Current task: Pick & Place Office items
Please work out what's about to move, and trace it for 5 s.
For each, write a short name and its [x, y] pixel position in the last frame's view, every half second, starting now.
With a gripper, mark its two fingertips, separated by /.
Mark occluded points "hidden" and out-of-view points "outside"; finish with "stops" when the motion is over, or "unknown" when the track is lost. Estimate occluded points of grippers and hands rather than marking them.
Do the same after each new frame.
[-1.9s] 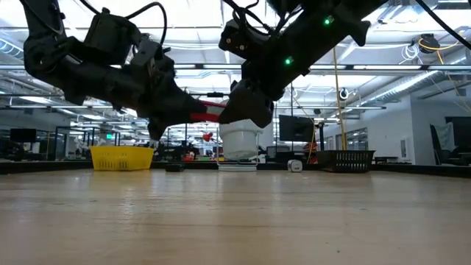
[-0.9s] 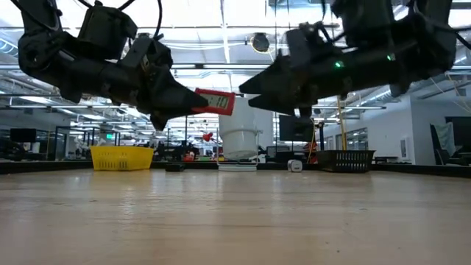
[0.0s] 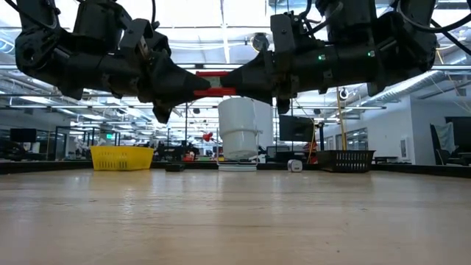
red digital clock: [216, 84] [237, 72] [297, 92] [333, 113] [338, 141] hidden hidden hidden hidden hidden hidden
robot's left gripper: [208, 89]/[207, 84] [207, 105]/[205, 88] [201, 110]/[201, 95] [201, 110]/[201, 98] [201, 112]/[201, 100] [201, 112]/[201, 100] [199, 115]/[199, 105] [195, 122]/[195, 120] [180, 139]/[181, 139] [180, 147]/[181, 147] [179, 145]/[179, 144]
robot's right gripper: [224, 80]/[226, 85] [231, 72]/[233, 75] [306, 81]/[310, 83] [333, 109]/[337, 112] [338, 136]/[342, 139] [337, 138]/[346, 144] [328, 121]/[337, 125] [314, 106]/[314, 107] [298, 114]/[299, 114] [299, 107]/[299, 107] [369, 84]/[370, 85]

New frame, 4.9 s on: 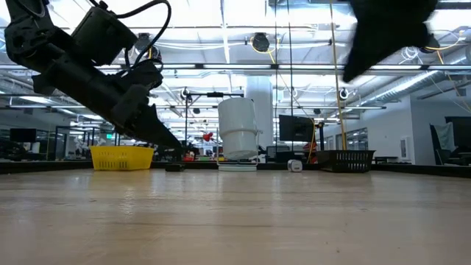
teal rectangular device: hidden hidden hidden hidden [440, 156] [401, 160] [352, 167] [364, 174] [364, 174] [364, 174] [358, 161]
robot's right gripper: [344, 80]/[344, 80] outside outside outside outside [357, 154]/[364, 148] [342, 170]/[351, 166] [346, 152]/[360, 150] [352, 158]/[365, 157] [358, 166]/[374, 163] [358, 166]/[366, 164]

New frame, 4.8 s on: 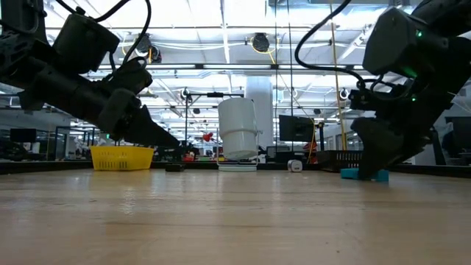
teal rectangular device: [364, 174] [347, 141] [352, 139] [349, 149] hidden hidden hidden hidden hidden hidden hidden
robot's left gripper: [178, 144]/[178, 143] [178, 143]/[178, 143] [178, 143]/[178, 143] [178, 143]/[178, 143] [178, 146]/[178, 146] [176, 152]/[176, 152] [178, 141]/[177, 141] [91, 112]/[89, 111] outside outside outside
robot's right gripper: [362, 175]/[374, 171] [344, 138]/[354, 137] [347, 138]/[358, 138] [342, 148]/[355, 148] [332, 130]/[344, 129] [302, 111]/[303, 112] [301, 96]/[301, 96] [285, 67]/[285, 67] [285, 71]/[285, 71] stops

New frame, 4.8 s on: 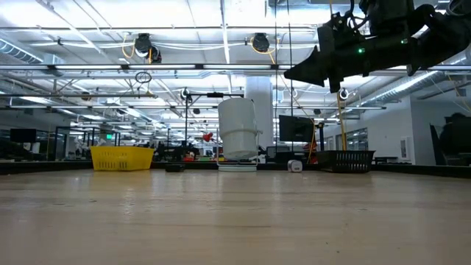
hourglass with orange sand: hidden hidden hidden [183, 123] [223, 135] [249, 142] stops
robot's left gripper: outside outside outside [158, 105]/[138, 98] [228, 114]/[214, 113] [247, 123]/[236, 123] [243, 120]/[228, 122] [188, 75]/[179, 72] [157, 92]/[157, 92] [143, 96]/[143, 96] [144, 97]/[142, 96]
robot's right gripper: [285, 73]/[285, 73] [285, 75]/[285, 75] [285, 75]/[285, 75] [285, 75]/[285, 75] [286, 76]/[286, 76] [286, 76]/[286, 76] [286, 76]/[286, 76] [288, 88]/[288, 88] [260, 100]/[261, 101] [257, 100]/[257, 105] [247, 83]/[244, 99]

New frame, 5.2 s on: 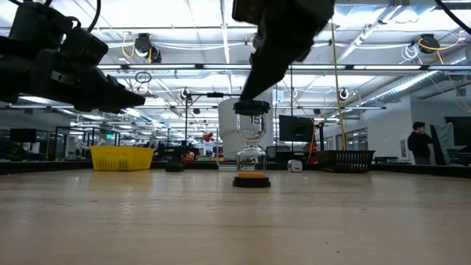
hourglass with orange sand: [252, 144] [252, 144] [282, 111] [333, 62] hidden hidden hidden hidden hidden hidden hidden
robot's left gripper: [143, 99]/[142, 98] [144, 101]/[143, 100] [144, 101]/[143, 100] [144, 102]/[143, 101] [144, 104]/[142, 103] [144, 105]/[142, 104] [144, 106]/[142, 105] [144, 106]/[142, 105] [144, 106]/[142, 105] [144, 105]/[142, 105] [144, 110]/[143, 110]
robot's right gripper: [248, 87]/[244, 101] [249, 123]/[246, 127] [245, 99]/[244, 107] outside/[390, 11] outside outside outside outside outside outside [316, 88]/[316, 89]

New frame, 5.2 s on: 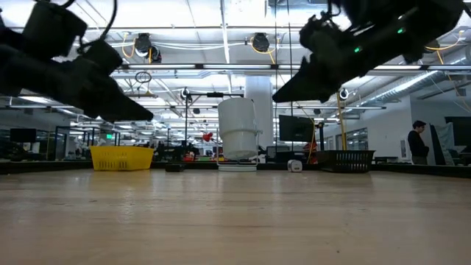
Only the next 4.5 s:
black digital clock: [174, 168] [174, 168] [174, 168] [175, 168] [178, 168] [193, 163] [214, 144] [222, 132] [222, 132] [222, 128]
robot's left gripper: [151, 114]/[150, 113] [170, 131]/[177, 130] [173, 148]/[193, 150] [165, 166]/[186, 169] [171, 168]/[181, 170] [179, 164]/[186, 168] [205, 139]/[210, 143] [209, 132]/[213, 139] stops
robot's right gripper: [275, 96]/[275, 96] [268, 94]/[268, 94] [267, 92]/[267, 92] [266, 91]/[266, 91] [266, 91]/[266, 91] [268, 95]/[268, 95] [261, 106]/[265, 111] [230, 116]/[240, 132] [225, 122]/[229, 130] [226, 122]/[228, 126]

